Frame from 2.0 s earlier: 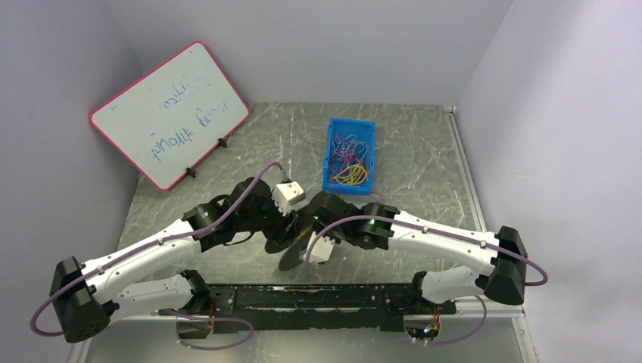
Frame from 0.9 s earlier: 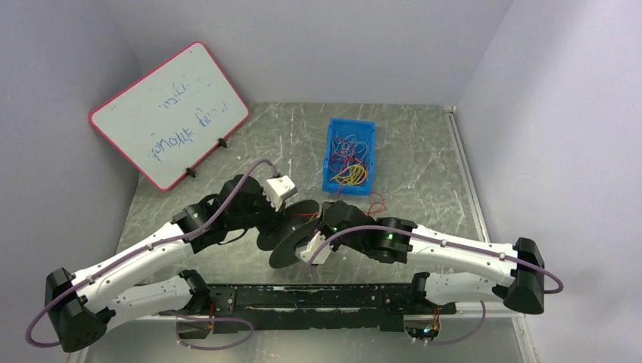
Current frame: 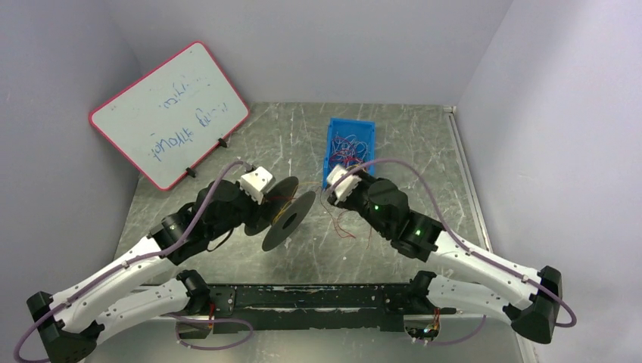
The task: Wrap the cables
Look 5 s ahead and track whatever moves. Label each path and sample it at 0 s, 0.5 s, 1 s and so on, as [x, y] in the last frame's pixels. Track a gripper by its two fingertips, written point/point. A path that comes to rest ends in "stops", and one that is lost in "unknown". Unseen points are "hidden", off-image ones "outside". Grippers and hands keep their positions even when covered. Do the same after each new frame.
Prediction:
black cable spool: [280, 213] [277, 209] [278, 195] [274, 189] [270, 180] [268, 168] [268, 162] [269, 173] [273, 188] [278, 201] [284, 212]
thin red wire: [339, 217] [335, 214] [327, 199] [323, 200] [319, 203] [316, 213] [311, 220] [298, 229] [310, 228] [328, 224] [343, 221]
robot's left gripper: [268, 200]/[269, 201] [265, 196]/[266, 197] [263, 183]/[264, 183] [259, 179]/[260, 179] [252, 170]/[253, 171] [249, 160]/[249, 160] [251, 153]/[251, 153] [253, 164]/[254, 164] [256, 176]/[257, 176] [266, 188]/[267, 188] [273, 198]/[274, 199]
robot's right gripper: [338, 183]/[349, 169] [334, 197]/[349, 189] [325, 218]/[338, 212] [320, 226]/[330, 220] [326, 230]/[326, 229] [320, 239]/[320, 239] [302, 256]/[302, 256] [285, 257]/[285, 257] [288, 233]/[288, 233] [304, 202]/[304, 202] [322, 170]/[322, 170]

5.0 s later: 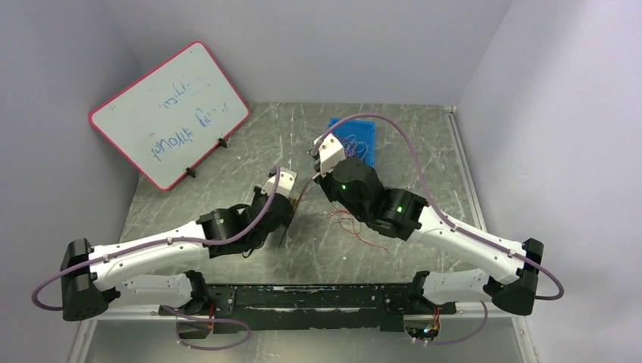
black cable spool: [284, 212] [289, 218] [289, 223] [291, 227] [289, 228] [286, 218] [284, 212] [276, 199] [276, 193] [282, 171] [279, 153]
thin red wire: [343, 221] [344, 222] [342, 223] [339, 219] [331, 213] [323, 209] [321, 208] [317, 208] [316, 208] [312, 223] [303, 238]
robot's left gripper: [273, 198]/[274, 198] [279, 205]/[279, 205] [279, 210]/[279, 211] [278, 212]/[278, 213] [273, 212]/[274, 213] [267, 202]/[267, 203] [263, 196]/[264, 197] [251, 185]/[251, 185] [250, 179]/[250, 179] [256, 159]/[257, 159] [260, 144]/[261, 144]
robot's right gripper: [322, 171]/[322, 171] [325, 168]/[325, 168] [320, 192]/[320, 192] [321, 196]/[322, 195] [324, 199]/[327, 197] [319, 201]/[329, 196] [309, 200]/[319, 194] [302, 198]/[307, 194] [299, 194]/[299, 194] [307, 223]/[307, 223] [294, 243]/[294, 243]

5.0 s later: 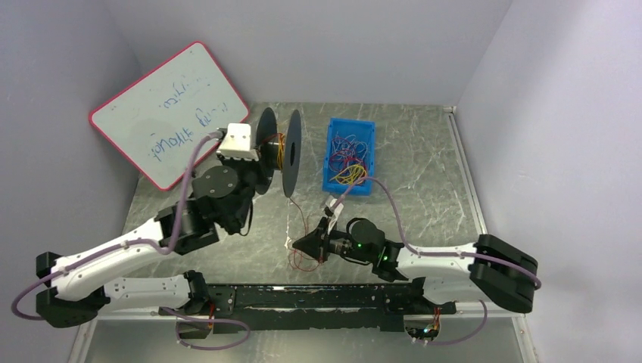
black cable spool: [279, 152] [271, 154] [278, 172] [283, 198] [288, 212] [292, 218] [288, 228] [283, 231] [279, 217] [278, 198] [288, 189]
thin red wire: [303, 239] [296, 244] [298, 242] [306, 228] [316, 215] [326, 209] [312, 206] [300, 249] [299, 246] [301, 226] [299, 218]
robot's left gripper: [260, 144]/[261, 144] [254, 141]/[255, 141] [264, 156]/[265, 156] [280, 179]/[281, 179] [283, 192]/[283, 193] [286, 201]/[286, 202] [280, 211]/[280, 211] [274, 212]/[275, 213] [263, 197]/[264, 198] [260, 180]/[260, 181] [272, 172]/[272, 172]
robot's right gripper: [294, 243]/[294, 243] [290, 253]/[290, 253] [291, 235]/[291, 235] [301, 200]/[301, 200] [322, 174]/[322, 174] [323, 172]/[323, 172] [323, 183]/[324, 183] [319, 188]/[322, 186] [318, 202]/[325, 198] [316, 209]/[327, 203] [301, 216]/[308, 211]

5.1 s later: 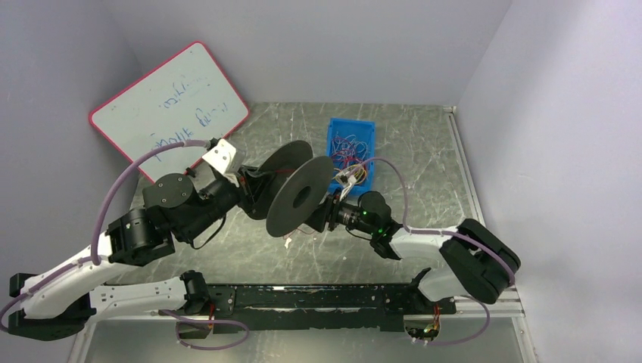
black cable spool: [290, 188] [291, 182] [275, 159] [262, 143] [263, 156] [264, 173] [265, 193] [274, 200] [282, 218] [282, 228] [285, 220]
thin red wire: [299, 218] [301, 220] [289, 221] [277, 223] [275, 229] [279, 219] [286, 201] [290, 184] [297, 185] [304, 195] [308, 202]
robot's left gripper: [273, 171]/[273, 171] [273, 165]/[273, 166] [256, 145]/[257, 145] [238, 129]/[239, 129] [245, 141]/[246, 141] [252, 157]/[252, 157] [253, 175]/[254, 175] [262, 182]/[263, 183] [274, 203]/[275, 203] [276, 210]/[276, 210] [275, 201]/[276, 201]
robot's right gripper: [298, 218]/[305, 212] [291, 224]/[292, 223] [290, 241]/[290, 241] [285, 265]/[285, 265] [283, 259]/[283, 259] [279, 236]/[279, 236] [290, 193]/[290, 193] [297, 163]/[297, 163] [307, 142]/[307, 142] [321, 158]/[321, 158] [320, 185]/[320, 185]

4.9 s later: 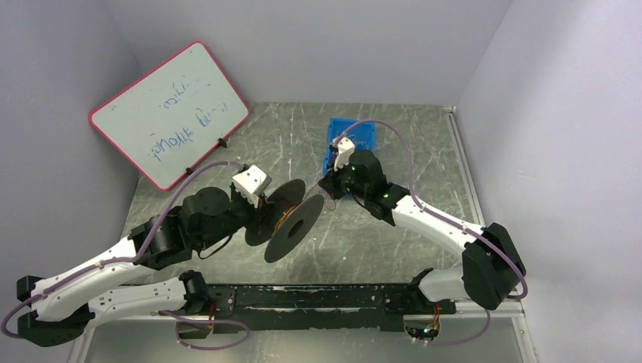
black cable spool: [285, 221] [284, 218] [289, 218] [290, 206] [286, 191] [281, 177] [276, 163] [270, 152] [268, 152] [269, 168] [271, 188]
thin red wire: [308, 201] [306, 209] [306, 207] [307, 199] [307, 191] [309, 188] [311, 185] [303, 186] [287, 201] [284, 215] [284, 214]
robot's left gripper: [276, 201]/[276, 202] [275, 199]/[275, 199] [277, 198]/[278, 198] [275, 189]/[275, 190] [260, 168]/[260, 168] [254, 157]/[254, 158] [250, 148]/[251, 148] [250, 141]/[251, 141] [248, 136]/[249, 136] [255, 145]/[256, 145] [260, 166]/[261, 166]
robot's right gripper: [320, 182]/[320, 182] [316, 196]/[316, 196] [318, 209]/[319, 208] [320, 210]/[321, 209] [321, 215]/[321, 215] [321, 219]/[321, 219] [322, 225]/[322, 225] [316, 236]/[316, 236] [301, 257]/[301, 257] [290, 257]/[290, 257] [298, 237]/[298, 237]

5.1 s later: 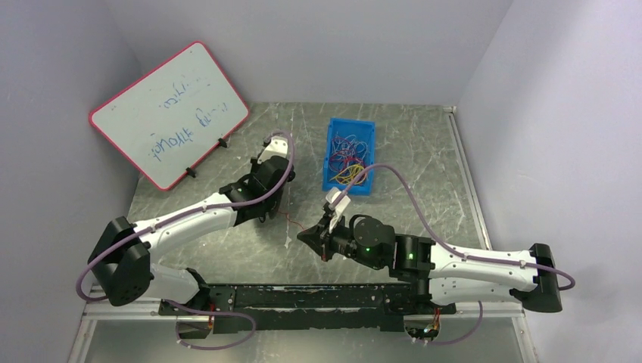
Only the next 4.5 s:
black cable spool: [271, 191] [276, 198] [281, 208] [287, 218] [291, 223] [290, 224] [294, 222] [298, 199] [299, 186] [301, 173]
thin red wire: [284, 214] [289, 200] [294, 192] [297, 200] [301, 209] [300, 215] [302, 213] [305, 198] [305, 190] [306, 179]
robot's left gripper: [260, 170]/[261, 170] [269, 181]/[270, 181] [275, 193]/[275, 193] [281, 205]/[282, 205] [284, 206]/[284, 206] [281, 206]/[282, 207] [281, 202]/[281, 203] [277, 178]/[278, 178] [274, 168]/[275, 168] [278, 161]/[278, 161]
robot's right gripper: [299, 234]/[299, 234] [303, 194]/[303, 194] [311, 161]/[311, 161] [312, 150]/[312, 150] [324, 175]/[324, 175] [322, 201]/[322, 201] [319, 213]/[319, 213] [310, 226]/[310, 226] [308, 225]/[308, 225] [307, 216]/[307, 216]

